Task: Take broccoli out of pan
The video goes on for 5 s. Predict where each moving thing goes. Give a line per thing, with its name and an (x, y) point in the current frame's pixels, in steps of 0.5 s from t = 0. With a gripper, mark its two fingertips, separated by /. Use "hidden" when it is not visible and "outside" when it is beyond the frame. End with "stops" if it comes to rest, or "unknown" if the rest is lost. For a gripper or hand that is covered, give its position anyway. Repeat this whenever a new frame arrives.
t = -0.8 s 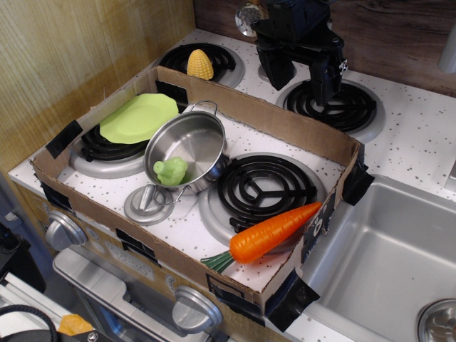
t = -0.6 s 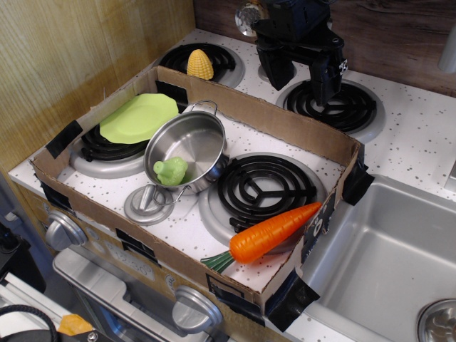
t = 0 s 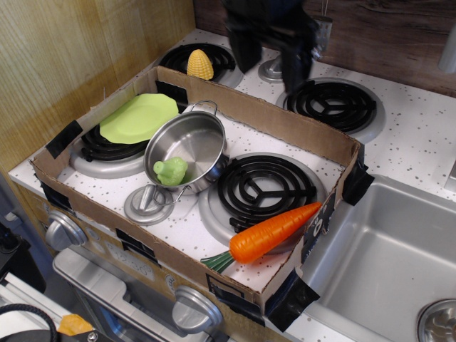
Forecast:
green toy broccoli: (171, 171) (171, 171) (171, 171) (171, 171) (171, 171) (171, 171) (171, 171) (169, 170) (168, 166) (160, 146) (138, 109)
black robot gripper: (246, 71)/(294, 91) (175, 76)/(218, 94) (149, 101)/(190, 116) (148, 126)/(185, 142) (152, 146)/(188, 162) (153, 160)/(188, 176) (144, 157)/(178, 172) (146, 163)/(177, 176) (154, 159)/(172, 167) (150, 137)/(164, 143) (128, 100)/(142, 108)

